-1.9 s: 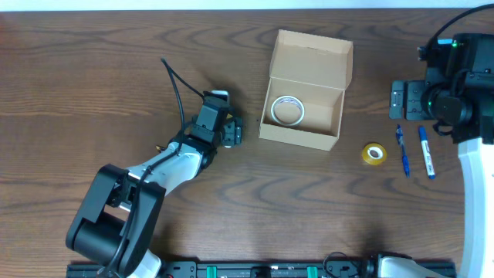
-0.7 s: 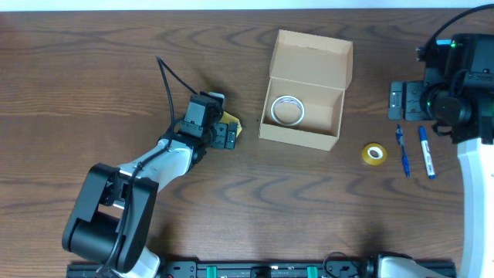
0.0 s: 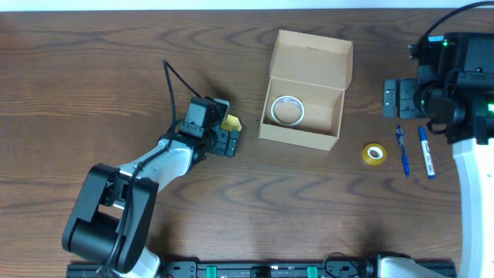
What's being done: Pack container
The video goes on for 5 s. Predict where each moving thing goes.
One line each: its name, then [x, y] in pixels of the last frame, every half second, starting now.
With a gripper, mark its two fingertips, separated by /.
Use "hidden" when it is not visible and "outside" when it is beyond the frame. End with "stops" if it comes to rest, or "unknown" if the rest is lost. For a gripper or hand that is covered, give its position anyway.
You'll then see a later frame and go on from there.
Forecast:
yellow spiral notepad: [227, 127] [236, 128] [236, 127] [236, 127] [237, 127] [238, 127] [244, 126] [247, 126] stops
robot's left gripper: [207, 129]/[236, 139] [219, 132]/[248, 145] [215, 130]/[245, 141] [216, 131]/[247, 137] [223, 132]/[254, 138] [222, 131]/[250, 136] [227, 134]/[240, 136] [231, 134]/[232, 134] [228, 132]/[229, 133] [209, 128]/[229, 129] [216, 117]/[232, 118]

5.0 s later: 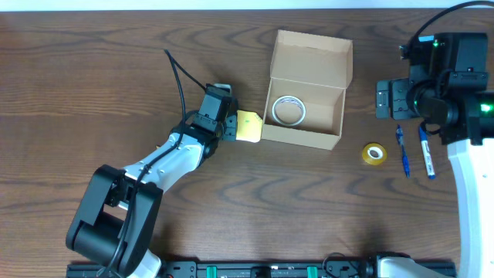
robot's left gripper: [215, 117]/[232, 119] [233, 119]/[235, 120] [253, 126]/[256, 127] [262, 126]/[269, 128] [243, 124]/[260, 131] [242, 127]/[261, 135] [237, 119]/[260, 125] [231, 121]/[263, 128] [234, 126]/[261, 132] [237, 123]/[264, 130] [237, 122]/[263, 129]

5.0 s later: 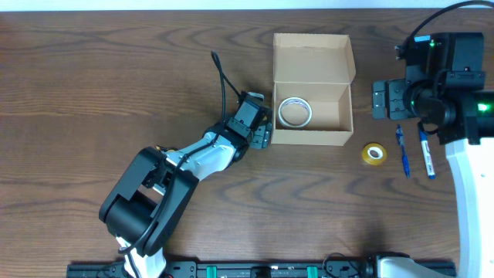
yellow spiral notepad: [253, 124] [243, 118] [242, 117] [249, 106] [255, 98] [259, 89] [268, 84] [290, 90] [306, 96] [312, 102] [329, 109]
robot's left gripper: [237, 122]/[263, 129] [229, 117]/[254, 122] [229, 116]/[252, 121] [234, 101]/[256, 106] [236, 92]/[258, 98] [238, 76]/[261, 83] [240, 65]/[264, 72] [269, 79]/[291, 90] [289, 79]/[308, 91] [297, 89]/[314, 100] [317, 99]/[331, 109]

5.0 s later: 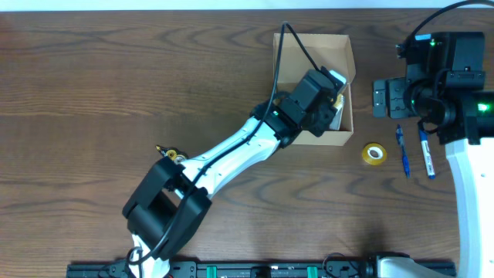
yellow spiral notepad: [330, 112] hidden hidden [322, 121] [322, 121] [322, 121] [320, 123] [315, 127] [315, 131] [318, 134] [318, 134]
open cardboard box: [313, 90] [313, 91] [314, 93] [314, 93] [314, 93] [314, 93] [314, 93] [315, 95] [316, 101] [316, 107] [316, 107]
white tape ring: hidden hidden [294, 114] [294, 114] [294, 114] [294, 114] [294, 115] [295, 117] [295, 121] [296, 127] [296, 127]
robot's left gripper: [318, 100]/[332, 111] [320, 100]/[347, 123] [322, 97]/[349, 120] [301, 57]/[333, 78] [288, 69]/[306, 84] [246, 38]/[275, 55] [160, 22]/[197, 32] stops
robot's right gripper: [374, 92]/[423, 86] [374, 92]/[423, 86] [374, 92]/[423, 86] [374, 92]/[423, 86] [375, 92]/[422, 86] [355, 104]/[361, 103] [325, 125]/[325, 125] [321, 122]/[321, 122] [320, 129]/[321, 129] [348, 125]/[350, 125] [339, 129]/[361, 124]

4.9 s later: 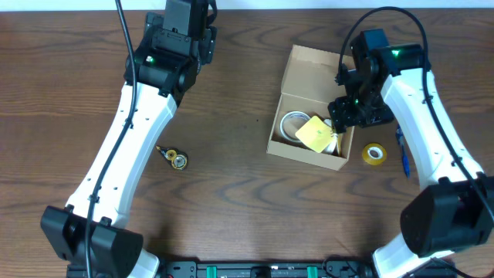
yellow spiral notepad: [318, 134] [318, 134] [317, 134] [315, 137] [319, 139] [328, 141] [338, 143] [338, 143] [337, 143] [340, 135] [342, 127]
open cardboard box: [316, 107] [316, 107] [316, 107] [316, 109] [320, 111] [324, 113] [330, 116] [330, 116] [330, 116] [330, 116] [327, 111]
white tape ring: [296, 127] [296, 127] [296, 127] [295, 128] [299, 131] [304, 136] [311, 141] [311, 141] [311, 142] [311, 147] [313, 143]
robot's right gripper: [335, 130]/[365, 124] [335, 128]/[355, 123] [331, 135]/[349, 132] [319, 142]/[337, 138] [324, 148]/[350, 142] [335, 144]/[358, 141] [349, 142]/[367, 141] [343, 140]/[358, 139] [343, 150]/[353, 150] [345, 144]/[350, 143] [347, 129]/[350, 128]

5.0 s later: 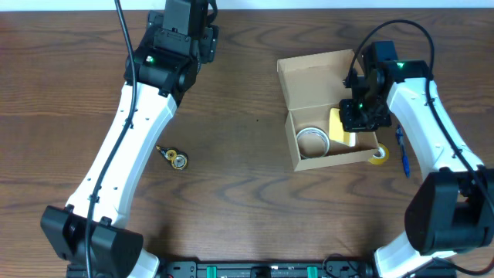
yellow spiral notepad: [342, 127] [350, 136] [341, 134] [339, 134] [344, 131] [347, 132] [349, 132] stops
robot's right gripper: [347, 129]/[350, 128] [355, 137]/[358, 137] [346, 136]/[349, 135] [343, 134]/[346, 133] [350, 132]/[352, 131] [351, 131]/[368, 126] [353, 132]/[385, 128] [354, 129]/[369, 127] [353, 129]/[370, 127] [350, 133]/[371, 131] [349, 140]/[369, 138]

